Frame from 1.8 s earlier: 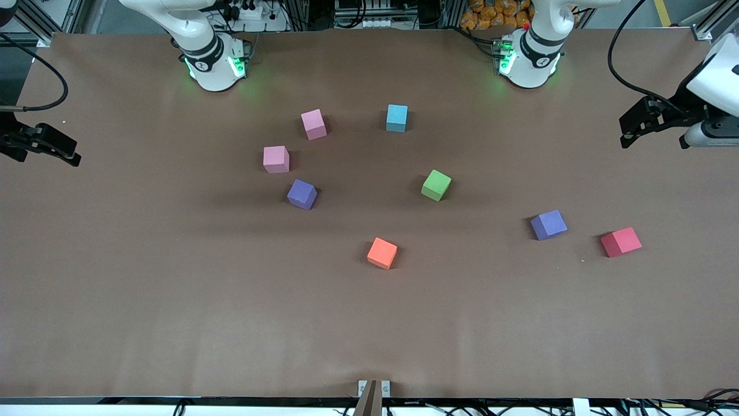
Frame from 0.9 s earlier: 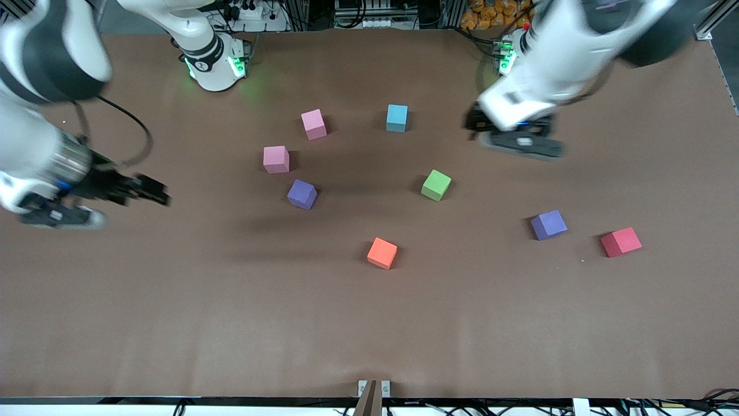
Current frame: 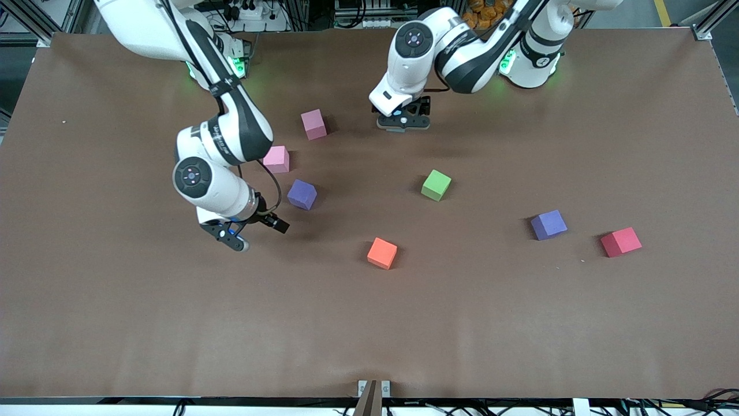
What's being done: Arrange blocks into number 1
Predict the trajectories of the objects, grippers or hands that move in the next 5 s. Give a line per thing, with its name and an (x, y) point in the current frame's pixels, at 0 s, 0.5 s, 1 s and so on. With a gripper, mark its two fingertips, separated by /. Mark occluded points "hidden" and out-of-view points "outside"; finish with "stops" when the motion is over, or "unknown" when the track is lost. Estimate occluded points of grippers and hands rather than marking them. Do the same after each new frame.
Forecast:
purple block: (303, 194) (303, 194) (303, 194) (303, 194) (299, 196) (294, 199) (291, 201) (294, 197) (311, 183) (350, 152) (374, 133)
robot's left gripper: (383, 117)/(414, 118) (377, 113)/(406, 114) (379, 114)/(407, 116) (381, 114)/(408, 116) (384, 113)/(401, 116) (380, 110)/(396, 111) (377, 105)/(392, 107) (364, 111)/(393, 113) (394, 150)/(424, 143) (415, 172)/(439, 156) (425, 188)/(448, 169)
robot's right gripper: (257, 211)/(282, 227) (275, 196)/(301, 209) (280, 190)/(307, 202) (285, 187)/(311, 198) (295, 189)/(311, 195) (291, 194)/(306, 198) (282, 194)/(299, 197) (285, 192)/(303, 193) (298, 180)/(316, 180) (356, 138)/(374, 138) (368, 130)/(385, 131)

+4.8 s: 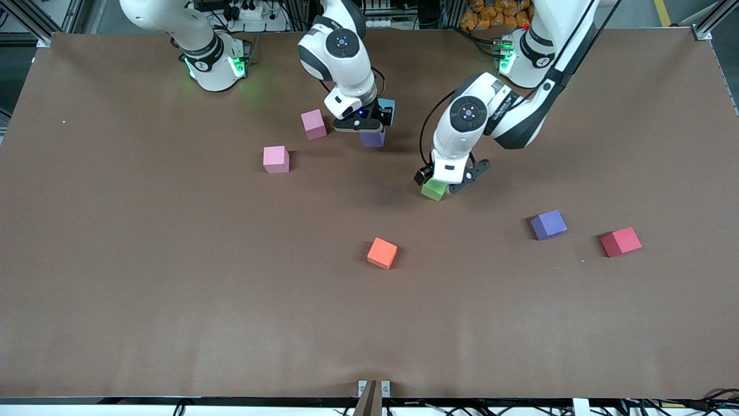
green block: (436, 185) (437, 186) (437, 186) (437, 187) (432, 187) (411, 180) hidden hidden (382, 145) stops
robot's left gripper: (423, 182)/(447, 164) (427, 195)/(449, 176) (427, 196)/(448, 176) (427, 195)/(448, 175) (427, 193)/(441, 180) (394, 173)/(410, 165) (383, 154)/(400, 152) (376, 146)/(393, 146) (372, 142)/(389, 143) (373, 140)/(389, 141) (364, 142)/(393, 143)
robot's right gripper: (365, 129)/(382, 130) (370, 129)/(386, 129) (370, 125)/(389, 125) (369, 122)/(395, 122) (354, 134)/(383, 134) (319, 137)/(348, 131) (299, 128)/(327, 119) (286, 131)/(314, 123) (288, 133)/(315, 125) (295, 131)/(322, 122) (296, 132)/(323, 124)

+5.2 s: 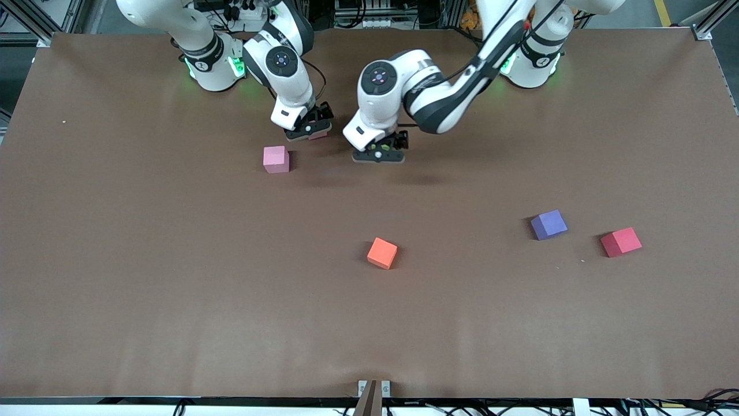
pink block: (314, 125) (314, 125) (314, 125) (315, 125) (319, 130) (318, 142) (336, 155) (353, 167) (365, 170) (373, 165) (380, 159)
robot's left gripper: (364, 150)/(394, 151) (381, 196)/(414, 190) (388, 233)/(423, 229) (378, 244)/(411, 251) (369, 245)/(400, 254) (370, 250)/(400, 260) (368, 251)/(397, 261) (364, 248)/(393, 258) (366, 250)/(394, 259) (375, 260)/(395, 266) (407, 263)/(430, 267)
robot's right gripper: (297, 132)/(324, 124) (299, 132)/(325, 124) (304, 131)/(326, 124) (308, 130)/(324, 125) (310, 134)/(325, 129) (308, 147)/(325, 143) (319, 169)/(336, 166) (345, 179)/(363, 177) (360, 172)/(378, 171) (369, 165)/(386, 165) (373, 159)/(390, 158)

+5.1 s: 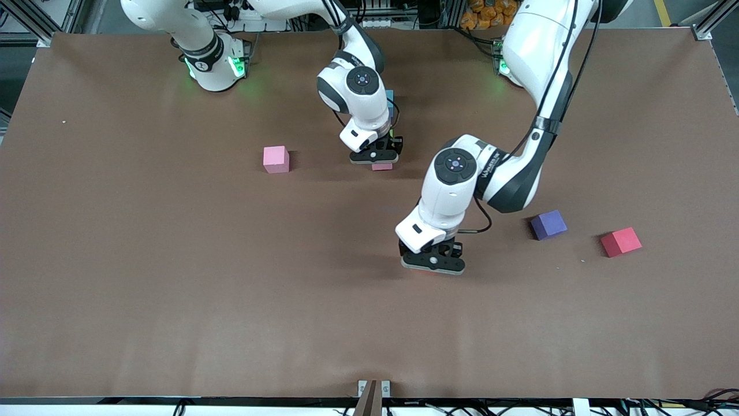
robot's left gripper: (412, 264)/(434, 267) (410, 258)/(432, 261) (384, 230)/(405, 230) (373, 204)/(393, 203) (374, 194)/(393, 193) (374, 191)/(393, 190) (373, 188)/(392, 187) (372, 187)/(391, 187) (370, 186)/(389, 187) stops
robot's right gripper: (373, 159)/(391, 158) (363, 163)/(392, 163) (316, 169)/(349, 169) (232, 183)/(269, 181) (177, 192)/(216, 193) (102, 178)/(146, 177) (61, 164)/(108, 163) stops

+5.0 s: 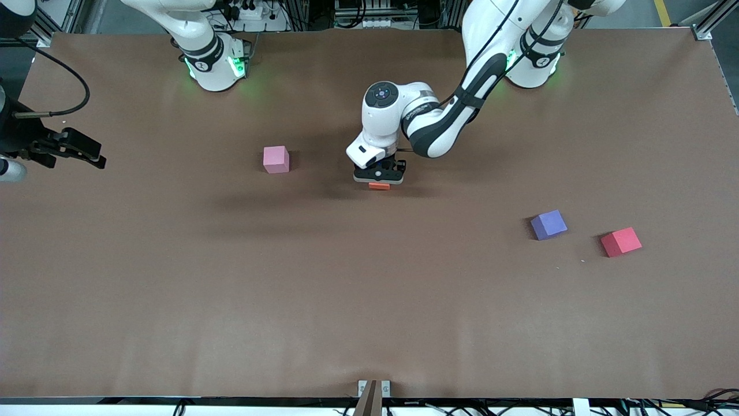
robot's left gripper: (369, 181)/(388, 182) (370, 181)/(391, 182) (359, 185)/(390, 185) (374, 200)/(409, 200) (437, 211)/(477, 211) (527, 200)/(572, 198) (574, 182)/(621, 175) (594, 167)/(644, 159) (621, 157)/(672, 151) (622, 156)/(671, 153) (609, 162)/(657, 161)

